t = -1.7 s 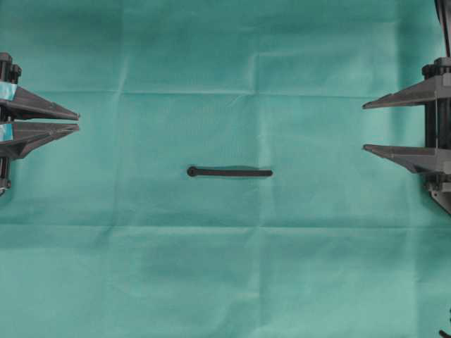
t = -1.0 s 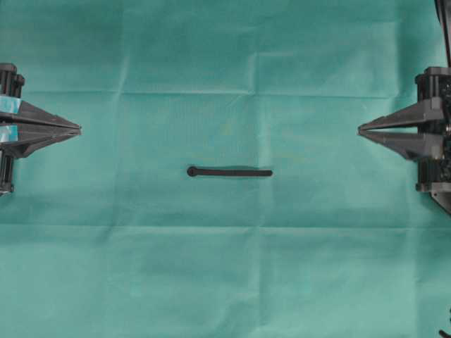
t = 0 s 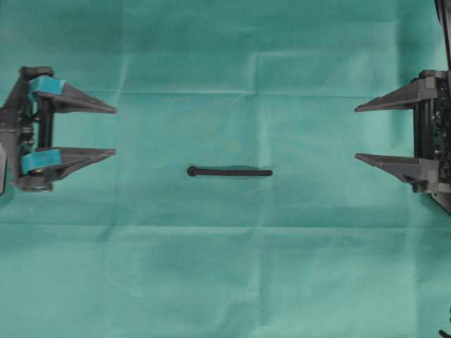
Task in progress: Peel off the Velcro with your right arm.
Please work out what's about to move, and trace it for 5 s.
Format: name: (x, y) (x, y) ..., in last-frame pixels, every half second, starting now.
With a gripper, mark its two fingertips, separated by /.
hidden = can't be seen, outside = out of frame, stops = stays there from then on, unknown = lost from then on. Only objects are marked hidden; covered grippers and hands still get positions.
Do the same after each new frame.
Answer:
robot's left gripper: (115, 108)/(112, 156) (168, 105)/(168, 152) (199, 114)/(200, 159) (207, 127)/(208, 170) (219, 136)/(220, 176) (226, 147)/(227, 185) (234, 154)/(235, 191) (230, 157)/(231, 191) (231, 171)/(231, 176) (231, 170)/(231, 174) (232, 168)/(233, 172)

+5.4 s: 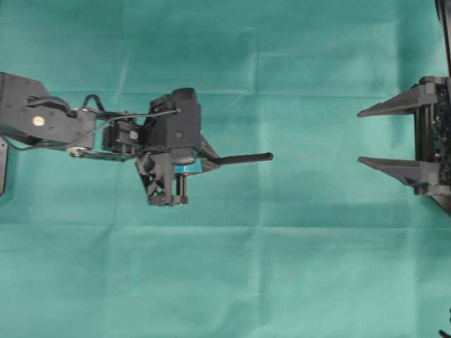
black Velcro strap: (230, 161) (220, 157) (210, 152) (208, 148) (208, 155) (207, 156) (206, 156) (205, 147) stops
robot's left gripper: (225, 163)/(225, 169) (213, 165)/(213, 170) (198, 156)/(198, 161) (201, 154)/(201, 159) (200, 162)/(200, 167) (199, 163)/(199, 168) (199, 162)/(199, 167) (199, 152)/(200, 157) stops
robot's right gripper: (367, 162)/(364, 113) (367, 163)/(364, 110) (344, 172)/(340, 120) (326, 173)/(325, 124) (307, 164)/(306, 115) (278, 165)/(275, 116) (261, 168)/(258, 119) (261, 168)/(257, 119) (261, 168)/(258, 120) (258, 170)/(254, 122) (258, 163)/(255, 119)

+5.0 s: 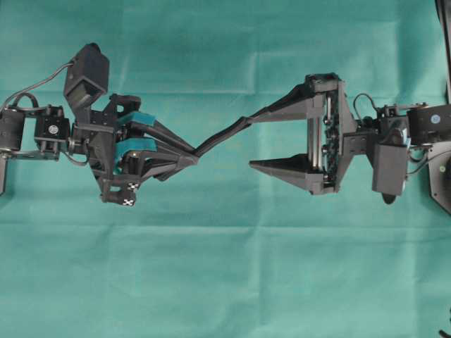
black Velcro strap: (205, 147) (203, 146) (202, 148) (203, 148) (202, 147) (202, 144) (204, 139) (206, 134) (205, 131) stops
robot's left gripper: (199, 153)/(199, 157) (199, 153)/(199, 157) (198, 154)/(199, 158) (198, 154)/(199, 159) (198, 155)/(198, 160) (198, 153)/(198, 157) (199, 143)/(200, 147) (198, 135)/(198, 139) (197, 131)/(197, 135) (195, 129)/(196, 134) (195, 127)/(195, 131)
robot's right gripper: (258, 163)/(255, 119) (251, 160)/(248, 117) (249, 136)/(249, 133) (249, 133)/(249, 132) (247, 134)/(247, 133) (242, 137)/(242, 136) (230, 144)/(230, 144) (221, 148)/(221, 148) (212, 151)/(212, 150) (198, 155)/(198, 155) (192, 159)/(192, 158)

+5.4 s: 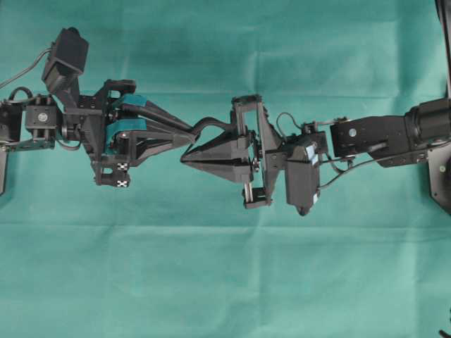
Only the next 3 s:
black Velcro strap: (201, 131) (200, 140) (198, 143) (198, 143) (198, 139) (187, 136) (171, 137)
robot's left gripper: (195, 125)/(195, 129) (195, 121)/(195, 125) (195, 117)/(195, 121) (193, 118)/(193, 122) (183, 120)/(183, 124) (173, 129)/(173, 133) (147, 130)/(147, 134)
robot's right gripper: (190, 165)/(190, 164) (192, 180)/(192, 180) (192, 191)/(192, 190) (193, 193)/(193, 193) (210, 192)/(209, 190) (220, 204)/(212, 178) (240, 196)/(234, 170)

